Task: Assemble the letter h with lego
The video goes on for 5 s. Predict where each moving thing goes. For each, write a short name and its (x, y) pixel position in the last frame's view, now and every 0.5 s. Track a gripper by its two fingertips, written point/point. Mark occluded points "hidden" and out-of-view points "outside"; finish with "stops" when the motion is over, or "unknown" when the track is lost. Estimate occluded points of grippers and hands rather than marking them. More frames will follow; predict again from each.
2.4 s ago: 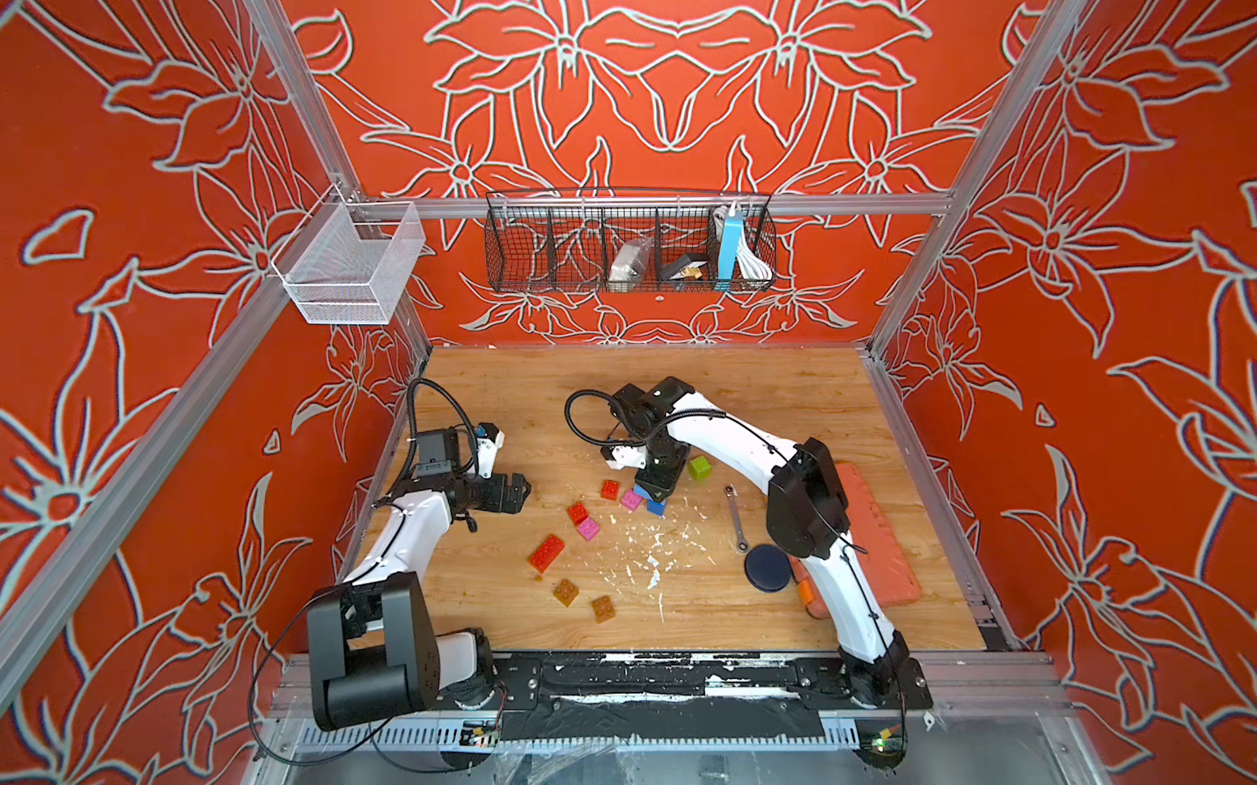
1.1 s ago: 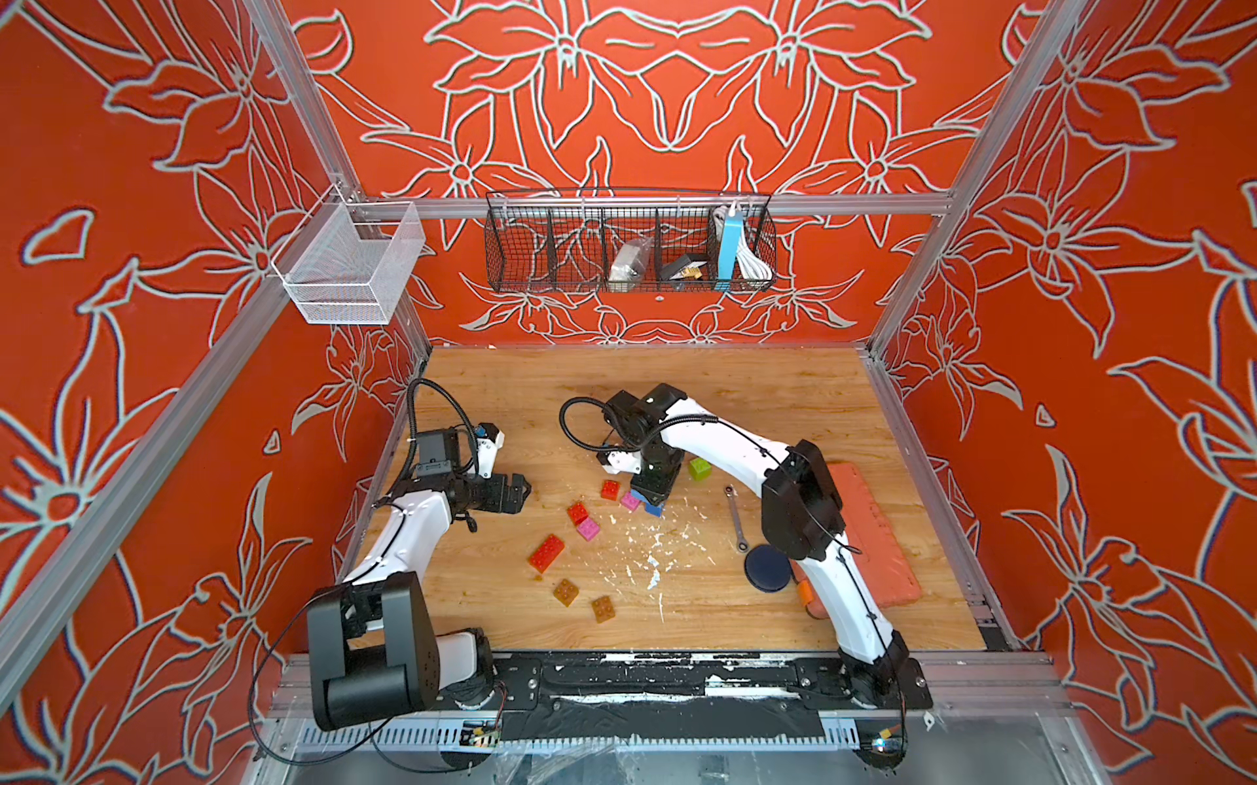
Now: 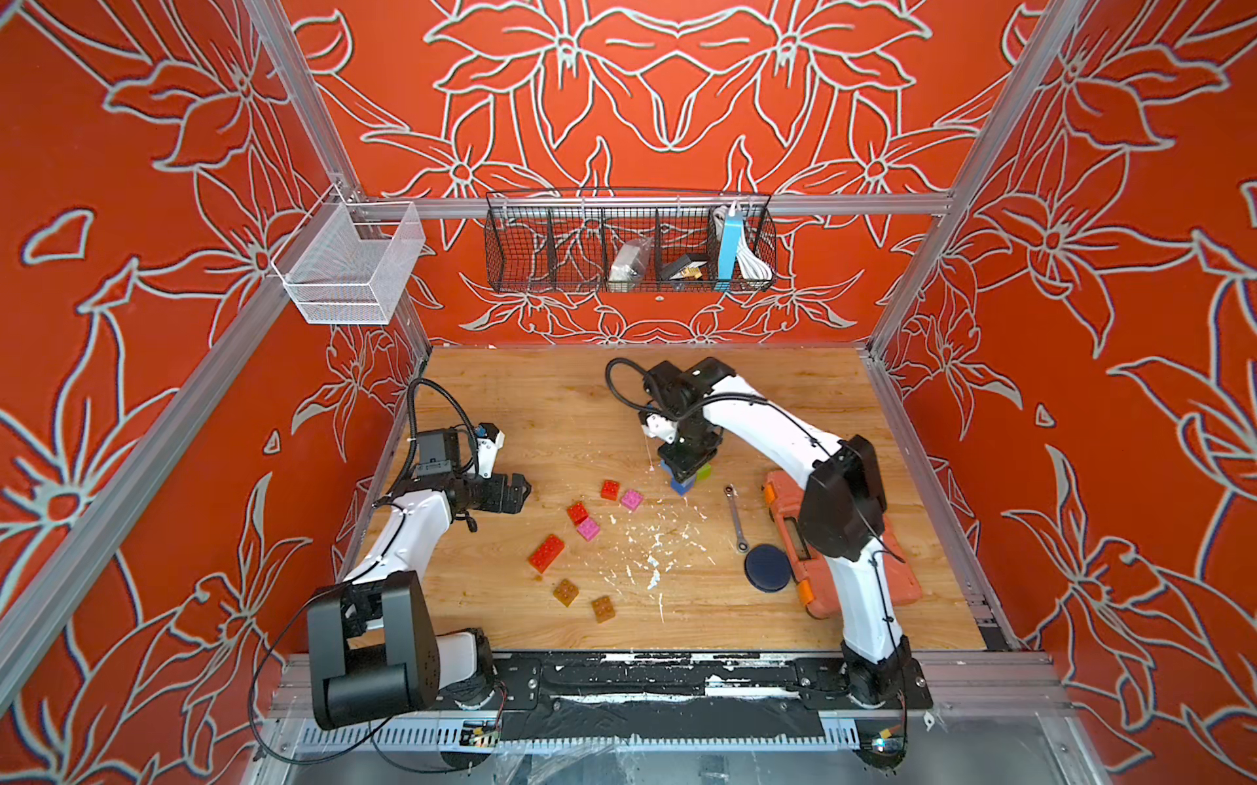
blue lego brick: (682, 485) (711, 483) stops
light blue lego brick: (676, 477) (707, 477) stops
right gripper: (668, 467)/(685, 481) (699, 464)/(717, 478) (704, 469)/(723, 480) (703, 471)/(723, 481) (702, 471)/(723, 481) (701, 471)/(723, 481) (701, 475)/(724, 480) (700, 472)/(723, 472) (698, 465)/(721, 461) stops

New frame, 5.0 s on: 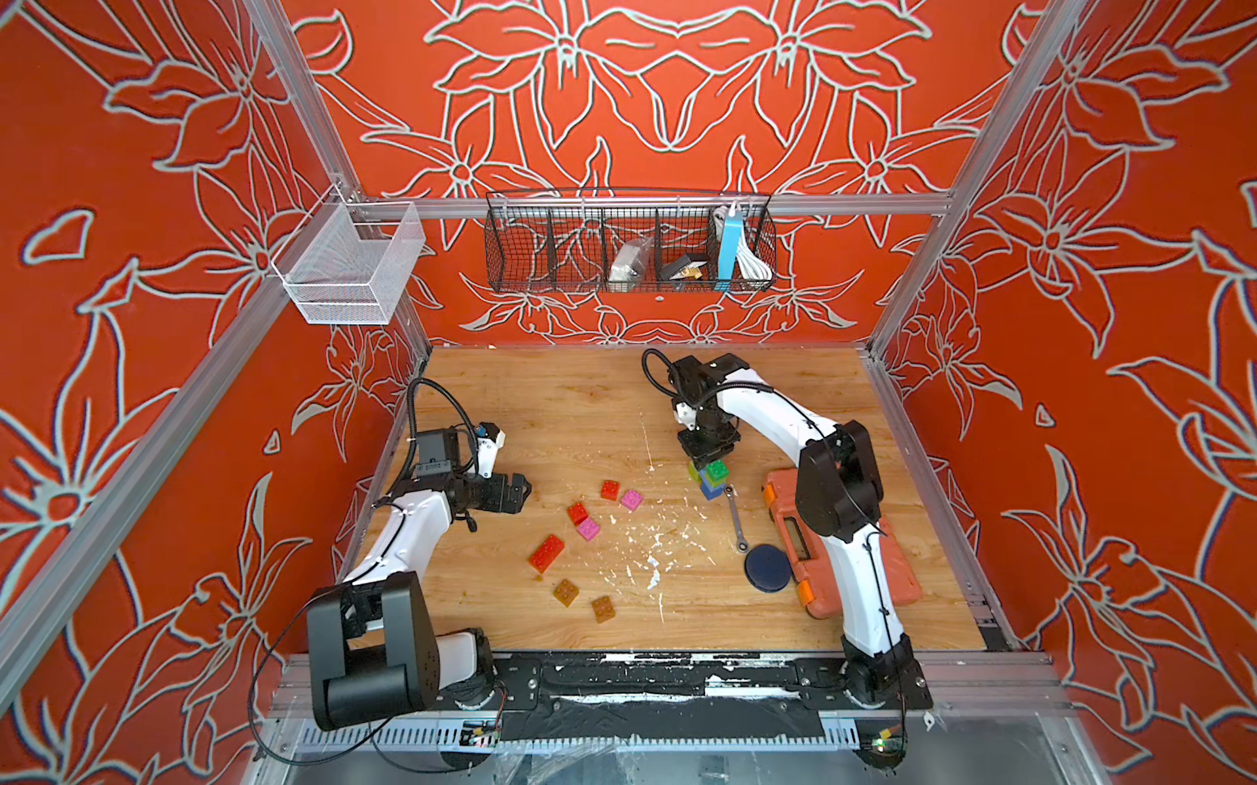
blue lego brick: (713, 491) (713, 491) (710, 492) (699, 498) (699, 498) (699, 498) (689, 501) (672, 506) (667, 507) (661, 508) (655, 506)
light blue lego brick: (707, 481) (707, 481) (704, 482) (693, 486) (693, 485) (693, 485) (680, 491) (659, 501) stops
lime lego brick: (699, 469) (699, 469) (696, 471) (682, 480) (682, 479) (682, 477) (675, 479) (665, 482) (664, 483) hidden hidden
green lego brick: (717, 471) (717, 471) (714, 473) (703, 481) (703, 481) (703, 481) (681, 492) (645, 512) stops
left gripper: (522, 506)/(530, 485) (522, 506)/(530, 485) (522, 506)/(530, 485) (523, 506)/(531, 485) (529, 505)/(538, 483) (551, 497)/(566, 476) (586, 499)/(602, 480) (629, 507)/(643, 493) (601, 499)/(612, 486) (540, 490)/(550, 478) (530, 487)/(541, 475)
right gripper: (695, 465)/(719, 459) (695, 465)/(719, 459) (692, 467)/(715, 461) (679, 476)/(701, 468) (683, 471)/(707, 465) (711, 468)/(734, 464) (718, 473)/(737, 473) (710, 483)/(724, 490) (680, 488)/(693, 506) (668, 502)/(672, 525) (659, 500)/(663, 521)

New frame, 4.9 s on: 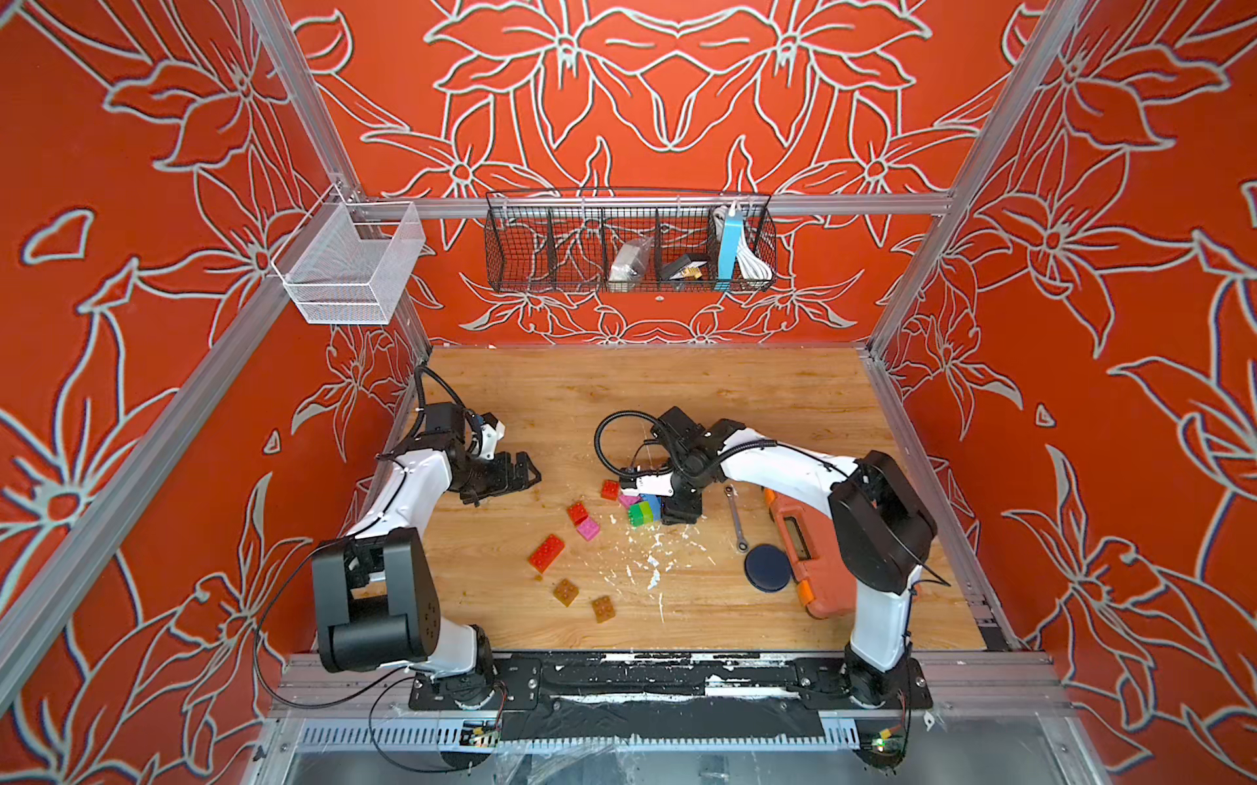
blue lego brick: (656, 506) (652, 504) (656, 506) (666, 508) (689, 506) (712, 503) (717, 501) (717, 500) (717, 500) hidden hidden
light blue lego brick: (650, 504) (646, 502) (650, 504) (660, 504) (682, 498) (705, 492) (709, 489) (709, 489) (709, 489) hidden hidden
green lego brick: (638, 514) (636, 512) (632, 506) (642, 504) (664, 495) (685, 487) (689, 485) (689, 485) (689, 485) hidden hidden
right gripper: (660, 500)/(664, 522) (656, 497)/(660, 518) (656, 497)/(660, 518) (666, 498)/(668, 520) (685, 490)/(695, 510) (705, 482)/(723, 500) (667, 486)/(686, 501) (631, 492)/(651, 506) (621, 495)/(639, 508) (608, 507)/(630, 521) (588, 523)/(612, 539)

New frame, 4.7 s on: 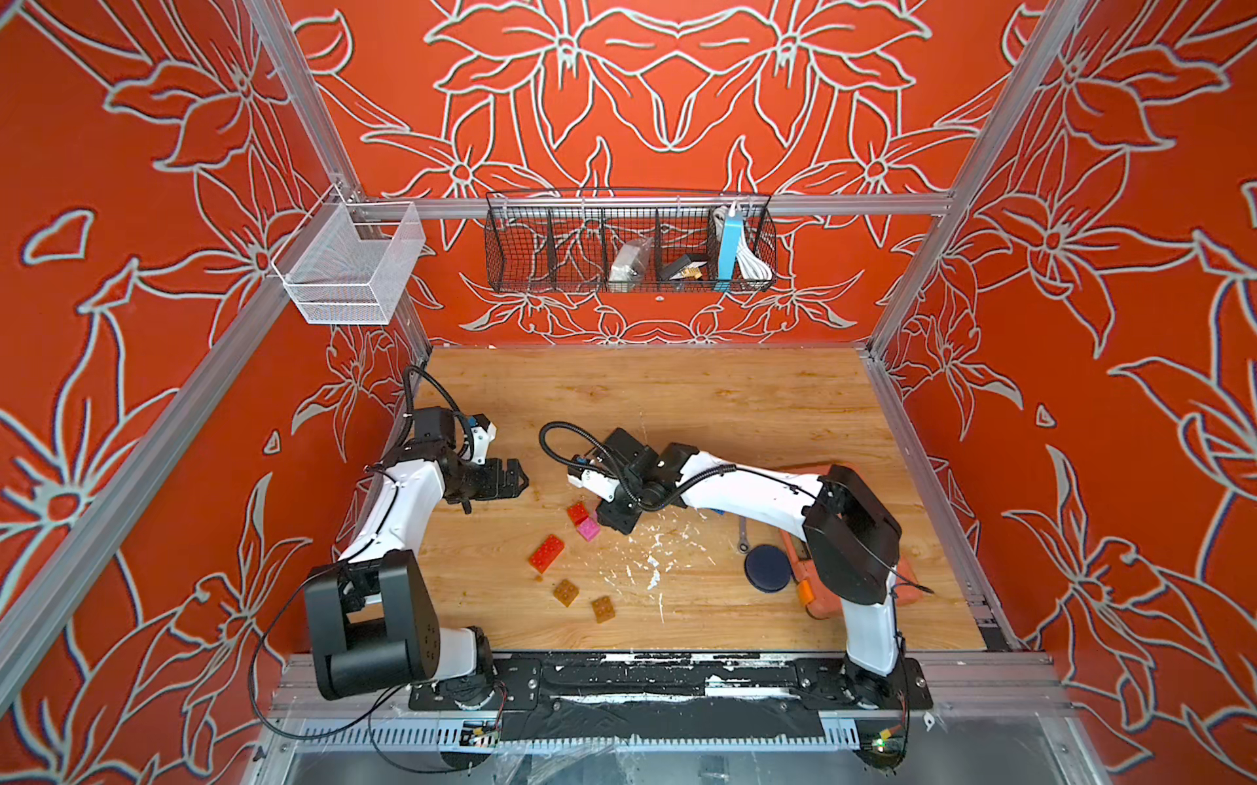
pink lego brick: (587, 528) hidden hidden hidden hidden hidden hidden hidden (656, 526) stops
long red lego brick: (546, 551) (546, 551) (546, 551) (546, 551) (546, 551) (546, 551) (546, 551) (546, 551) (546, 551) (548, 550) (587, 534)
left gripper: (519, 495)/(528, 479) (510, 496)/(519, 483) (507, 497)/(515, 485) (507, 496)/(515, 485) (507, 495)/(515, 483) (507, 495)/(515, 483) (513, 498)/(522, 486) (518, 526)/(536, 507) (538, 583)/(556, 569) (540, 570)/(560, 551) (578, 551)/(596, 534)
right gripper: (599, 520)/(625, 534) (581, 526)/(603, 542) (572, 528)/(594, 546) (568, 526)/(589, 546) (568, 528)/(588, 547) (569, 528)/(591, 546) (629, 520)/(651, 542) (635, 524)/(657, 547) (676, 477)/(693, 504) (687, 486)/(703, 514) (694, 486)/(708, 514)

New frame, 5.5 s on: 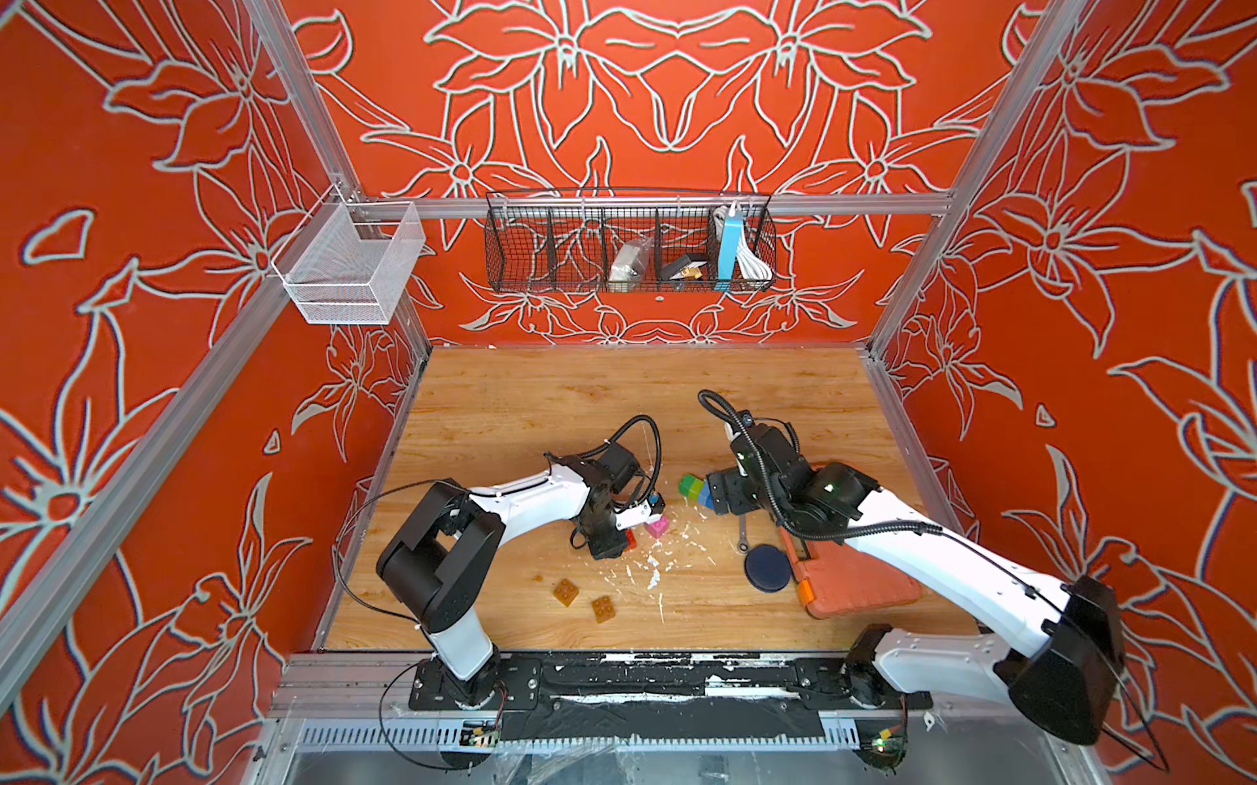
left gripper: (613, 557)/(625, 536) (548, 532)/(563, 513) (509, 515)/(521, 496) (501, 510)/(509, 490) stops
right gripper: (709, 485)/(717, 512) (642, 475)/(653, 500) (598, 481)/(615, 496) (586, 492)/(607, 498) (583, 495)/(603, 502) (572, 485)/(590, 506) (562, 498)/(580, 518) (556, 504)/(574, 524) (552, 504)/(570, 522) (550, 508)/(566, 526) (579, 516)/(597, 527)

